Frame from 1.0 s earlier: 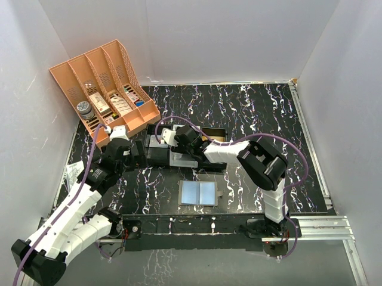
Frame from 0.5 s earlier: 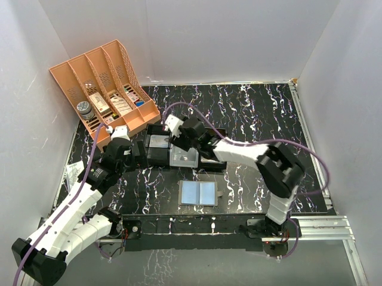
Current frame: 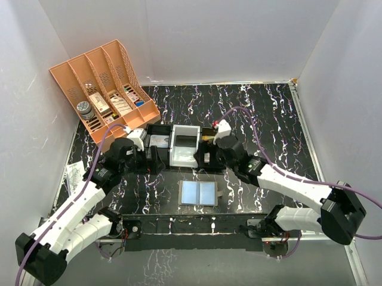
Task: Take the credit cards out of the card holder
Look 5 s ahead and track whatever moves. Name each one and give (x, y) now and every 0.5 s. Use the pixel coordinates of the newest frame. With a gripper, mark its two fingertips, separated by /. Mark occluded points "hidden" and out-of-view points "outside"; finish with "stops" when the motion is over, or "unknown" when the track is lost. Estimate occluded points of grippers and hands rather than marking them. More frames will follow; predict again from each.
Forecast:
robot's left gripper: (146, 164)/(165, 165) (172, 187)/(184, 187) (177, 191)/(187, 191) (179, 192)/(188, 192) (179, 192)/(187, 192) (184, 193)/(186, 193) (190, 194)/(191, 194) (174, 187)/(185, 186) (134, 154)/(158, 152) (105, 141)/(130, 134) (98, 136)/(124, 128)
robot's right gripper: (194, 155)/(211, 150) (206, 183)/(215, 184) (210, 191)/(217, 193) (209, 191)/(216, 193) (207, 187)/(214, 189) (208, 192)/(211, 193) (206, 192)/(209, 193) (209, 183)/(217, 184) (224, 141)/(248, 142) (237, 121)/(264, 124) (243, 112)/(268, 116)

